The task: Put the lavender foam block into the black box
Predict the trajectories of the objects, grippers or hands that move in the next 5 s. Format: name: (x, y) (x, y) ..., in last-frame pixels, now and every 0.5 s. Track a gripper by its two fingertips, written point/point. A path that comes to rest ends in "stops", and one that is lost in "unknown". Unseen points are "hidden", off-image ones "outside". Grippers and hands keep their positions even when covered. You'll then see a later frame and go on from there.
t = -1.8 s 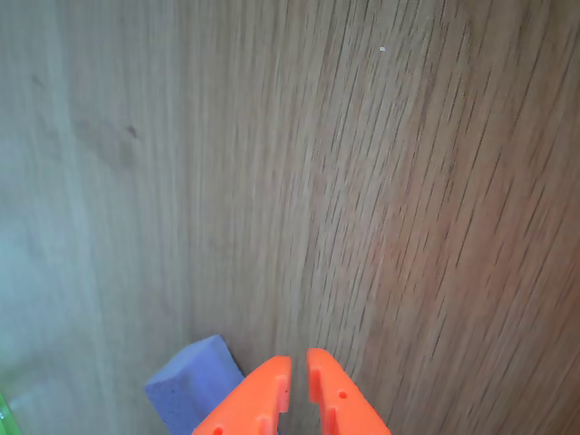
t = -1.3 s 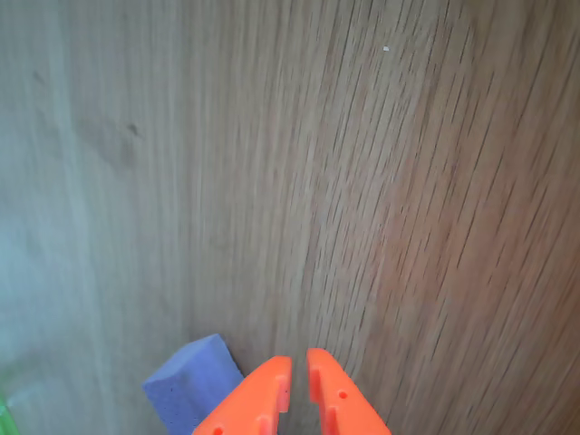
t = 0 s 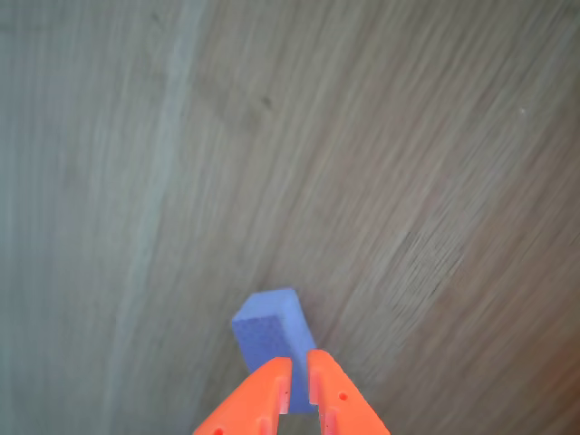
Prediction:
lavender foam block: (283, 352) (255, 345) (227, 338) (216, 318) (231, 280) (255, 269) (285, 275) (286, 283) (286, 290) (247, 282) (201, 278)
orange gripper: (285, 358)/(314, 351) (285, 361)/(314, 353) (285, 364)/(314, 356) (285, 364)/(314, 356) (287, 362)/(315, 355) (287, 361)/(315, 354) (286, 361)/(314, 353) (167, 372)/(314, 353) (47, 383)/(313, 353) (11, 403)/(314, 353) (0, 421)/(315, 353)

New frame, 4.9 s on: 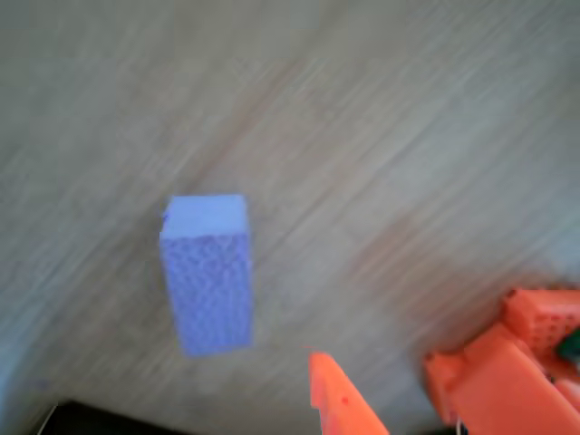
lavender foam block: (208, 273) (174, 300) (166, 330) (174, 362) (183, 394) (240, 378) (262, 373) (262, 375) (262, 373) stops
orange gripper: (0, 421)/(315, 353) (0, 421)/(315, 353) (8, 415)/(315, 356) (22, 405)/(313, 362) (36, 394)/(312, 368) (157, 373)/(315, 359) (205, 365)/(315, 356) (205, 366)/(313, 358) (204, 364)/(314, 356) stops

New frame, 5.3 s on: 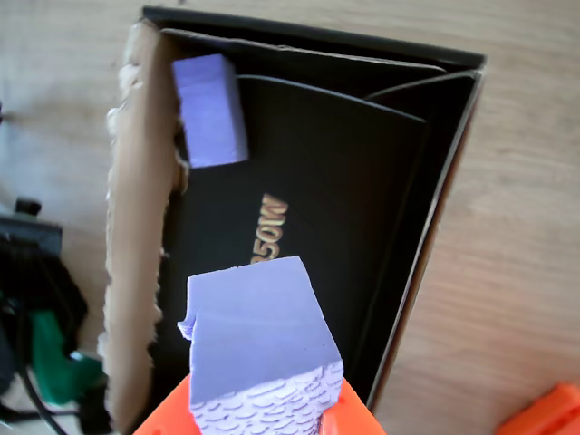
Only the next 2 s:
orange gripper: (202, 362)/(317, 353) (229, 364)/(315, 355) (256, 365)/(312, 356) (284, 366)/(310, 358) (283, 364)/(310, 356)

